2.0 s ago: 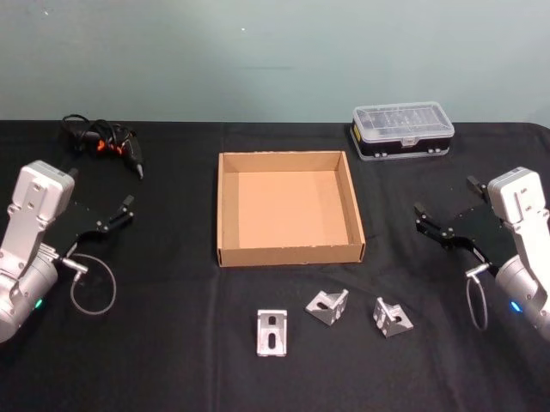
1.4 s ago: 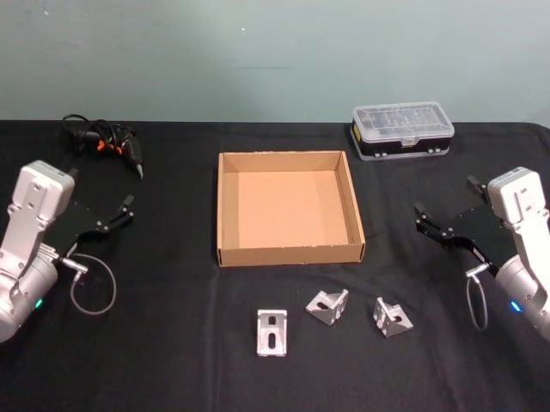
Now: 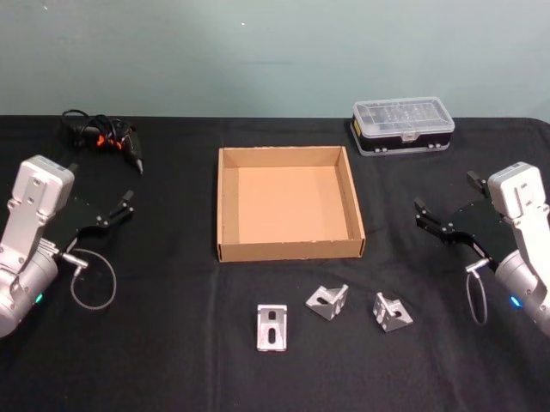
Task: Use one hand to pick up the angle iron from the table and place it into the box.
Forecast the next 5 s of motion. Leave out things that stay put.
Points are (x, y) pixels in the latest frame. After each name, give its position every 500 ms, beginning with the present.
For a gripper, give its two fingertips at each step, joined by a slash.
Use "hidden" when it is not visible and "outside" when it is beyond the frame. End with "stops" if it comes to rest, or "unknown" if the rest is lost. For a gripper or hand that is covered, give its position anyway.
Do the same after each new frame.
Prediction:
silver angle bracket: (392, 315) (392, 315) (392, 315) (392, 315) (392, 315) (392, 315) (392, 315) (391, 314) (392, 310) (395, 305) (397, 256)
robot's right gripper: (420, 204)/(469, 178) (413, 210)/(461, 180) (406, 220)/(452, 185) (398, 266)/(437, 233) (383, 312)/(420, 277) (374, 324)/(412, 291) (370, 329)/(407, 295) (370, 327)/(398, 301) (380, 323)/(391, 313) (387, 318)/(392, 313) (401, 268)/(406, 263)

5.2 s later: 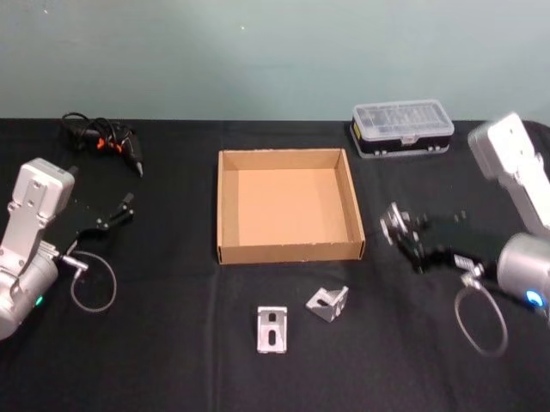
silver angle bracket: (398, 225) (356, 187) (319, 194) (313, 203) (307, 221) stops
robot's right gripper: (395, 233)/(401, 228) (354, 197)/(360, 191) (316, 201)/(321, 195) (307, 210)/(312, 205) (309, 214)/(317, 206) (307, 209)/(333, 186) (320, 206)/(358, 173) (350, 229)/(390, 194) (361, 299)/(397, 258) (349, 335)/(384, 291) (342, 338)/(376, 296)

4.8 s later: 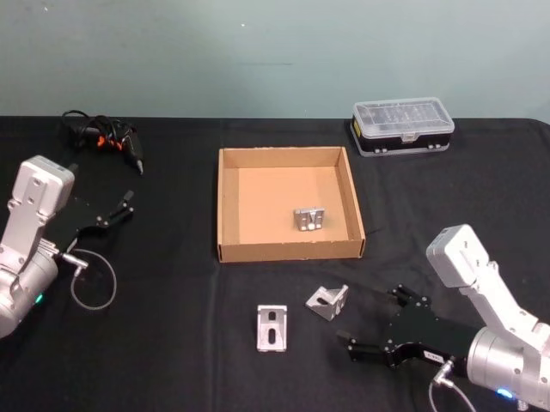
silver angle bracket: (328, 304) (328, 304) (328, 304) (328, 304) (328, 303) (329, 299) (331, 289) (317, 236) (286, 202) (269, 200) (269, 209)
robot's right gripper: (343, 338)/(378, 295) (338, 337)/(372, 296) (325, 330)/(360, 290) (316, 324)/(349, 285) (311, 319)/(344, 281) (318, 309)/(336, 288) (322, 303)/(337, 285) (313, 247)/(331, 229) (275, 198)/(293, 182) (259, 199)/(276, 184) (259, 212)/(275, 197)

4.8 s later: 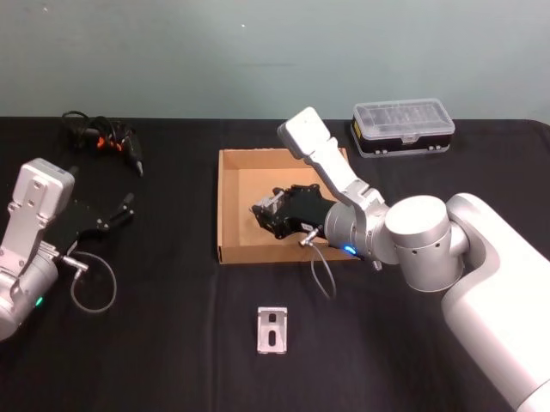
silver angle bracket: (269, 206) (270, 212) (270, 219) stops
robot's right gripper: (258, 208)/(275, 194) (259, 214)/(277, 198) (256, 208)/(290, 180) (283, 203)/(319, 168) (305, 228)/(334, 181) (301, 295)/(317, 237) (287, 331)/(299, 273) (278, 342)/(290, 285) (273, 342)/(286, 286) (272, 334)/(282, 296) (275, 323)/(279, 310)

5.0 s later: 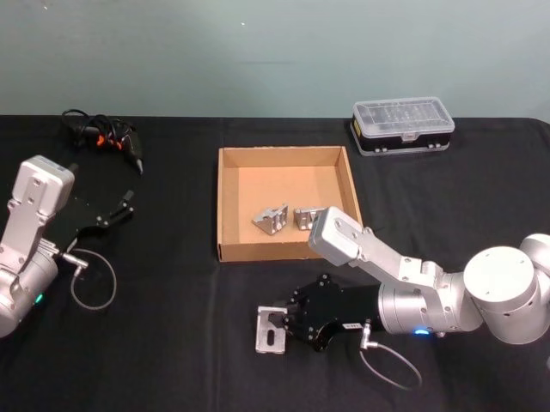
large silver slotted angle bracket: (272, 330) (272, 318) (302, 241) (315, 197) (323, 162) (315, 167) (309, 178) (308, 188) (308, 194) stops
robot's right gripper: (275, 323)/(279, 310) (278, 311)/(280, 304) (308, 237)/(312, 231) (343, 171)/(349, 167) (333, 152)/(338, 149) (325, 160)/(330, 156) (317, 172)/(322, 168) (312, 178)/(325, 167) (311, 171)/(344, 148) (339, 156)/(383, 126) (376, 165)/(423, 131)

